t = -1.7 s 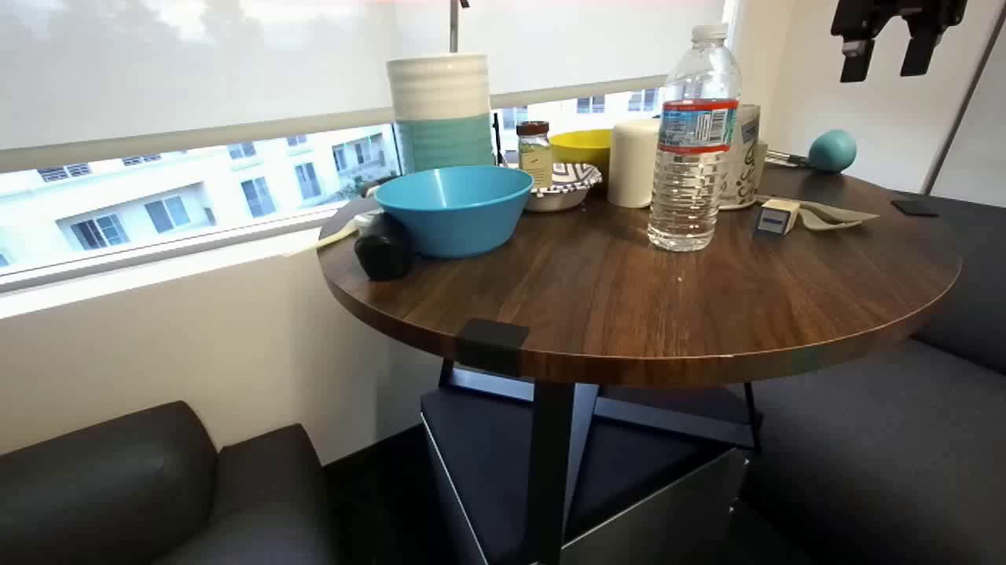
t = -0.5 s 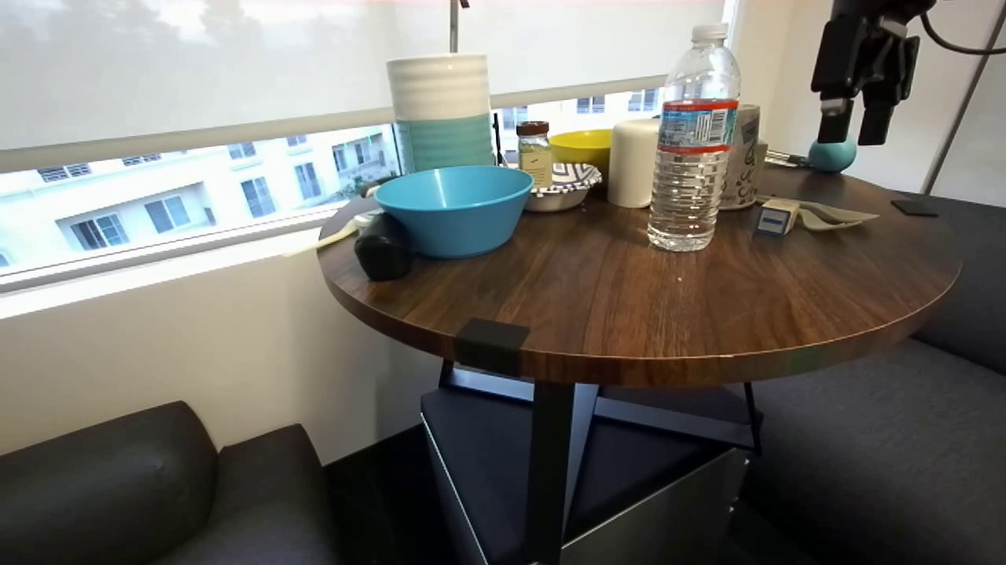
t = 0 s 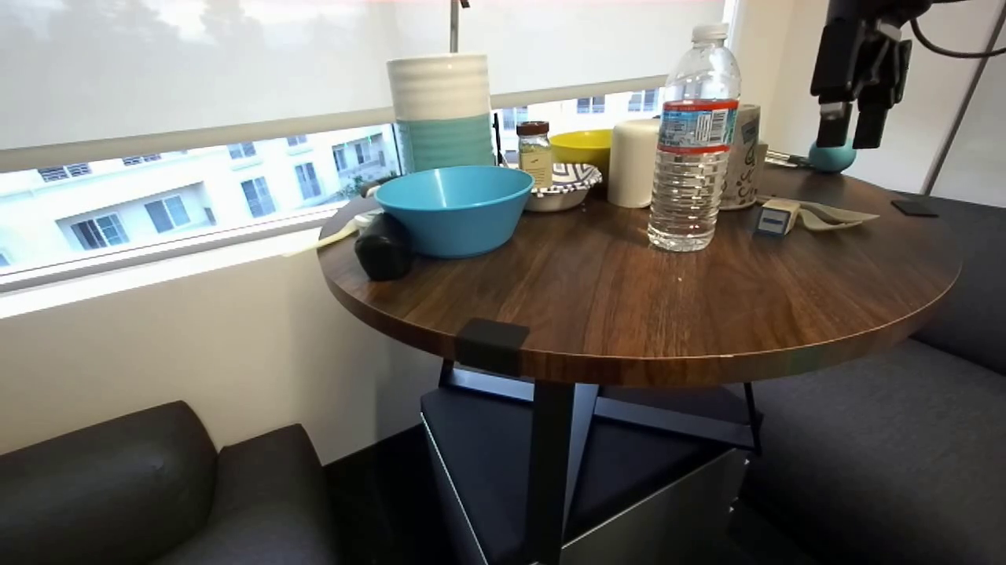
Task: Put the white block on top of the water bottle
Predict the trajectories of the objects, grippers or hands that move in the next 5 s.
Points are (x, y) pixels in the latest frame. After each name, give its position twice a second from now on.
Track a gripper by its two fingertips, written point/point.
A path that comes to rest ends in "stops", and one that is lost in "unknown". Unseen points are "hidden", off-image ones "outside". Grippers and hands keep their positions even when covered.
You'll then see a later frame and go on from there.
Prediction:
small white block with blue face: (777, 217) (777, 217) (777, 215) (777, 214) (780, 195) (796, 124) (798, 25) (754, 2) (740, 1) (728, 3) (715, 5)
gripper: (865, 147)/(831, 148) (826, 165)/(802, 171) (796, 187)/(779, 198) (784, 209)/(776, 218) (778, 206)/(773, 211) (799, 127)/(797, 128) (798, 30)/(801, 26) outside outside (720, 3)/outside (716, 7)/(722, 1)

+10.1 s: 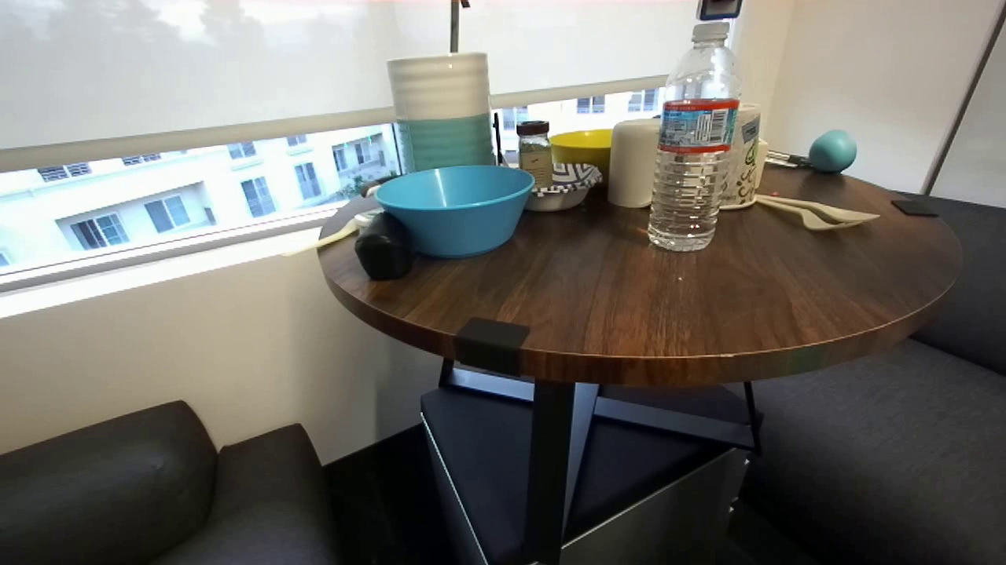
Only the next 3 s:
gripper: (720, 1)/outside (720, 1)/outside (719, 1)/outside outside outside outside outside

